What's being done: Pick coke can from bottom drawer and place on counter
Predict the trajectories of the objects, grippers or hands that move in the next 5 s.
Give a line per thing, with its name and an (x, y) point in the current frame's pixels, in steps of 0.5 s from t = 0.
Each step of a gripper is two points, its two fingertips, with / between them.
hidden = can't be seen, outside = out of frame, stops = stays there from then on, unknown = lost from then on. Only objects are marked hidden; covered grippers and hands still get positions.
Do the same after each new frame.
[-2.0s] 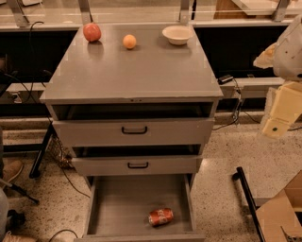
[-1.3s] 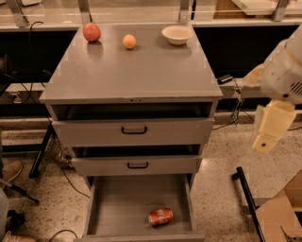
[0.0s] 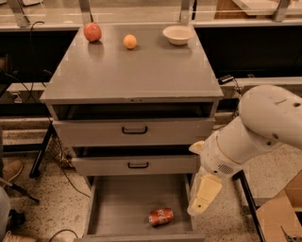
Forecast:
robot gripper with yellow fingers: (190, 149)/(193, 213) (188, 167)/(188, 221) (185, 181)/(182, 225) (182, 183)/(179, 225) (178, 185)/(177, 224) (175, 186)/(174, 224) (173, 186)/(173, 222) (171, 187)/(172, 223) (168, 188)/(171, 224) (164, 189)/(168, 224) (163, 193)/(166, 224)

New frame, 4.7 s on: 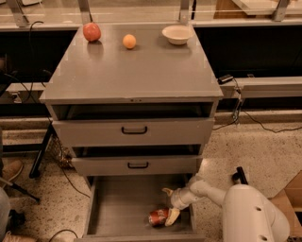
red coke can: (161, 217) (160, 216) (159, 215) (161, 213) (169, 211) (177, 206) (181, 200) (185, 196) (189, 187) (191, 181) (191, 174)
robot gripper with yellow fingers: (163, 190)/(168, 225) (162, 195)/(166, 223) (162, 200)/(164, 222) (164, 203)/(166, 221) (172, 200)/(174, 219) (179, 195)/(183, 214) (184, 189)/(188, 208) (187, 183)/(192, 204) (191, 173)/(198, 196) (192, 165)/(201, 190) (192, 158)/(201, 183)

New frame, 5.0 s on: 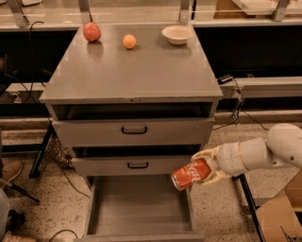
red coke can: (191, 174) (201, 142) (207, 123) (207, 112) (198, 97) (190, 81) (183, 72) (177, 67) (173, 64) stops
robot gripper with yellow fingers: (192, 158)/(201, 183) (203, 125)/(213, 153) (210, 106)/(219, 135) (211, 96)/(218, 125) (203, 80)/(208, 110) (197, 67)/(198, 93) (191, 60)/(189, 83) (186, 57)/(182, 78) (183, 55)/(177, 74) (185, 51)/(177, 76) (187, 48)/(177, 78)

